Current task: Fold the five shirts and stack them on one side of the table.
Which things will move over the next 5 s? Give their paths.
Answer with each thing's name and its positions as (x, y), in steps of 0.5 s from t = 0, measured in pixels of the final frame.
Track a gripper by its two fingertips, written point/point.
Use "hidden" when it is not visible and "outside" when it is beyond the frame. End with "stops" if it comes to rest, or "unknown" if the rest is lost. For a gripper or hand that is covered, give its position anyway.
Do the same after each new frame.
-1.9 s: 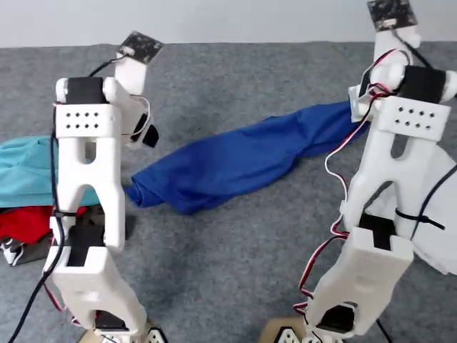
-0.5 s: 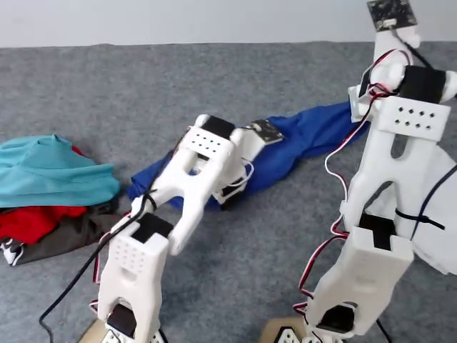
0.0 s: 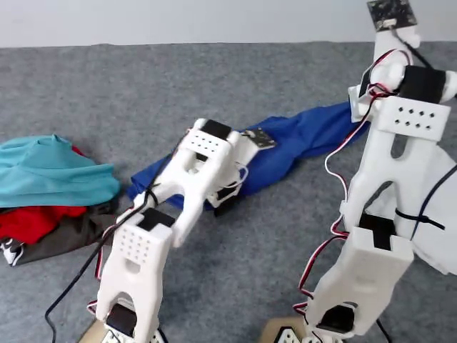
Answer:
blue printed T-shirt: (241, 157) (245, 149) (245, 149) (239, 139) (237, 125) (253, 113) (264, 112) (262, 157) (284, 176) (290, 155) (287, 187)
left gripper: (216, 215)/(205, 195) (206, 193)/(198, 184) (205, 194)/(201, 189) (172, 125)/(168, 121) (133, 87)/(128, 84) (112, 76)/(104, 72) (79, 59)/(67, 47) (45, 84)/(31, 66) (92, 135)/(82, 124) (129, 135)/(122, 129) (105, 148)/(96, 135)
right gripper: (366, 114)/(372, 116) (366, 114)/(372, 116) (366, 114)/(372, 116) (384, 105)/(390, 106) (408, 85)/(414, 86) (435, 40)/(443, 43) outside outside (448, 71)/(456, 74) (438, 76)/(447, 78) outside

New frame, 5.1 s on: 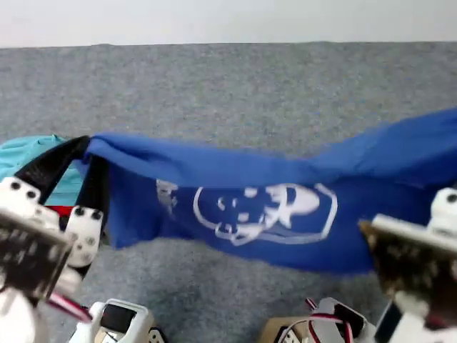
blue printed T-shirt: (287, 197) (291, 210) (278, 191) (269, 174) (264, 150) (262, 165) (259, 180) (257, 189) stops
left gripper: (99, 153)/(90, 139) (140, 162)/(134, 155) (170, 154)/(164, 150) (175, 111)/(169, 108) (174, 93)/(168, 89) (166, 122)/(161, 118) (159, 151)/(153, 146) (154, 171)/(148, 166) (153, 179)/(146, 173) (154, 185)/(147, 178) (159, 185)/(152, 179)
right gripper: outside (431, 126)/(441, 129) (394, 91)/(401, 91) (378, 64)/(385, 63) (362, 49)/(368, 48) (355, 102)/(361, 100) (348, 155)/(354, 153) (344, 196)/(351, 193) (345, 216)/(352, 215) (348, 224)/(355, 223) (351, 213)/(358, 210)

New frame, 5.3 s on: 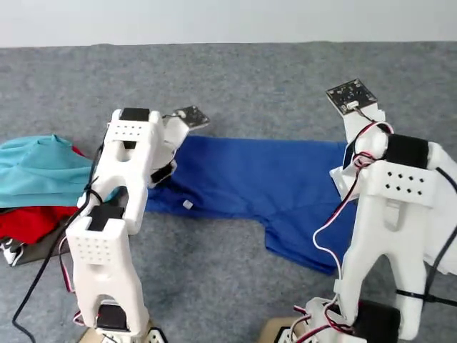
left gripper: (161, 186)/(155, 180) (152, 179)/(146, 173) (151, 183)/(145, 177) (156, 195)/(151, 188) (161, 197)/(156, 190) (167, 182)/(162, 176) (173, 168)/(167, 162) (192, 173)/(186, 165) (228, 207)/(224, 193) (265, 241)/(261, 222) (289, 253)/(286, 234)
right gripper: (353, 207)/(361, 203) (353, 207)/(361, 203) (353, 207)/(361, 203) (353, 207)/(361, 203) (354, 206)/(363, 202) (357, 205)/(368, 201) (361, 204)/(373, 200) (363, 203)/(376, 199) outside outside outside

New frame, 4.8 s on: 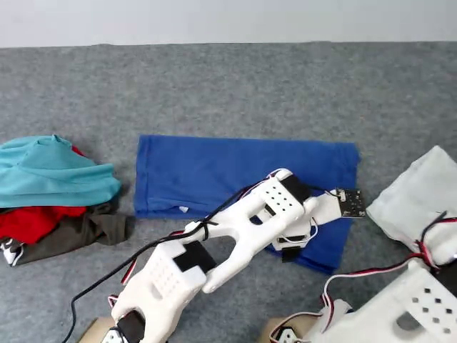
blue printed T-shirt: (256, 191) (254, 187) (253, 184) (251, 180) (248, 177) (247, 174) stops
left gripper: (287, 262)/(284, 239) (293, 241)/(290, 228) (295, 221)/(292, 215) (287, 204)/(283, 199) (278, 186)/(273, 182) (275, 175)/(269, 170) (274, 168)/(268, 162) (300, 203)/(294, 197) (282, 171)/(276, 166) (298, 203)/(293, 197) (255, 175)/(250, 170)

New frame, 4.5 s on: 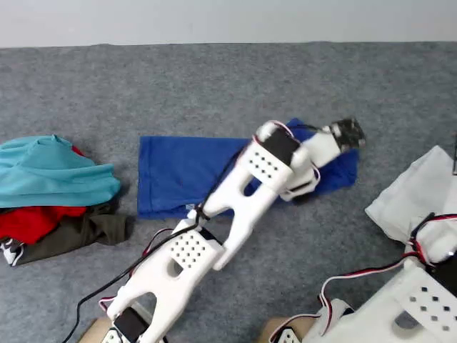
left gripper: (298, 203)/(293, 197) (255, 175)/(250, 170) (213, 147)/(207, 144) (170, 119)/(164, 117) (155, 116)/(148, 115) (139, 114)/(133, 113) (140, 116)/(134, 114) (140, 116)/(134, 115) stops
right gripper: outside outside outside (331, 206)/(345, 199) (309, 197)/(323, 189) (288, 188)/(301, 179) (286, 182)/(298, 174) (292, 152)/(303, 145) (294, 165)/(303, 159) (293, 145)/(300, 141) (295, 151)/(303, 147)

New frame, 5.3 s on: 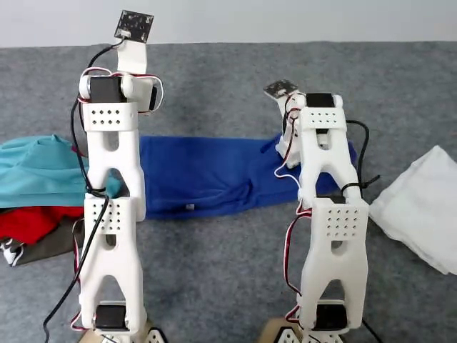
blue printed T-shirt: (247, 171) (247, 175) (247, 175) (247, 175) (247, 175) (247, 175) (247, 175) (247, 176) (249, 178) (252, 179) (253, 179)
left gripper: (144, 117)/(137, 116) (146, 118)/(139, 116) (147, 118)/(141, 116) (148, 118)/(142, 116) (144, 117)/(138, 116) (118, 115)/(111, 115) (98, 116)/(92, 116) (93, 120)/(87, 121) stops
right gripper: (295, 168)/(302, 164) (298, 177)/(305, 173) (311, 176)/(318, 173) (325, 175)/(332, 172) (334, 173)/(341, 171) (327, 165)/(334, 162) (322, 164)/(329, 161) (322, 170)/(329, 167) (325, 179)/(332, 176) (334, 185)/(341, 183) (309, 166)/(316, 162)

